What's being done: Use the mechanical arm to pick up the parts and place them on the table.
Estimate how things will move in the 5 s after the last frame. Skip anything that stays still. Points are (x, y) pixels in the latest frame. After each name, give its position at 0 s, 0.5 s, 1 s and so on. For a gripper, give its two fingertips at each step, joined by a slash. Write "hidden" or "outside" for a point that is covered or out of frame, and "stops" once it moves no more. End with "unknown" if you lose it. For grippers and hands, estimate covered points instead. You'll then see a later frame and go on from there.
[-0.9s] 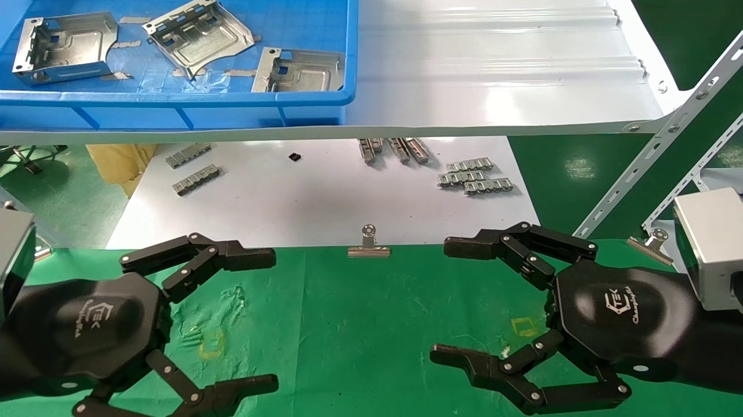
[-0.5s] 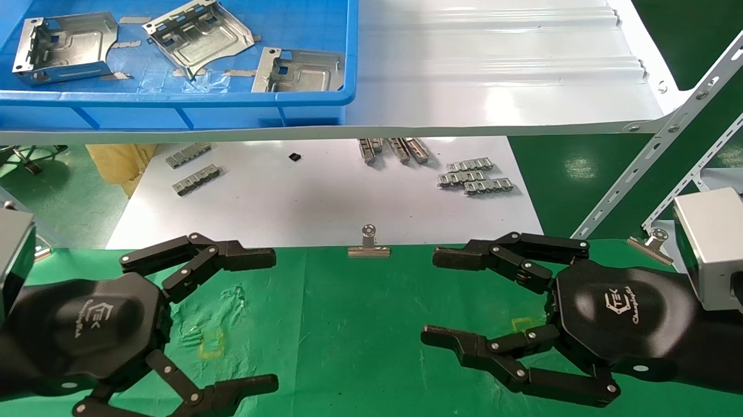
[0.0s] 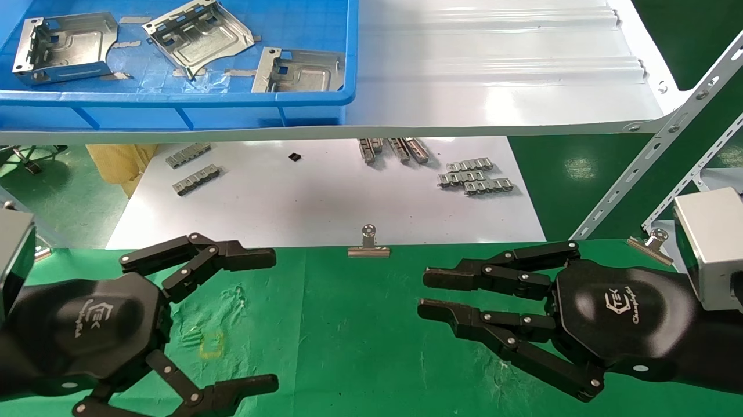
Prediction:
stamped silver metal bracket: (201, 36) (201, 36) (201, 36) (201, 36) (201, 36) (202, 36) (203, 28) (215, 17) (242, 95) (222, 222) (196, 331)
left gripper: (275, 257)/(277, 382) (275, 257)/(277, 382) (252, 161)/(252, 241) (230, 65)/(227, 101) (212, 9)/(209, 18) (201, 13)/(199, 21) (192, 8)/(191, 16) (202, 1)/(202, 8) (245, 45)/(253, 61) (237, 170)/(242, 187) (219, 281)/(220, 299)
right gripper: (424, 277)/(418, 308) (423, 287)/(421, 297) (426, 277)/(421, 309) (429, 268)/(421, 321) (435, 257)/(424, 335) (446, 247)/(432, 353) stops

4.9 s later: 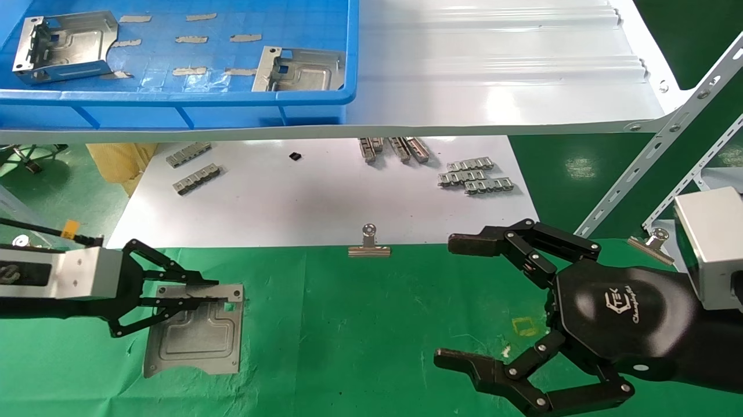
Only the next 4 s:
stamped silver metal bracket: (195, 330) (202, 334) (210, 338) stops
left gripper: (218, 283)/(218, 299) (224, 276)/(225, 301) (229, 270)/(232, 304) (226, 261)/(232, 311) (231, 249)/(240, 313) (245, 238)/(256, 311) (258, 234)/(269, 319) (269, 251)/(274, 365) (279, 265)/(279, 401)

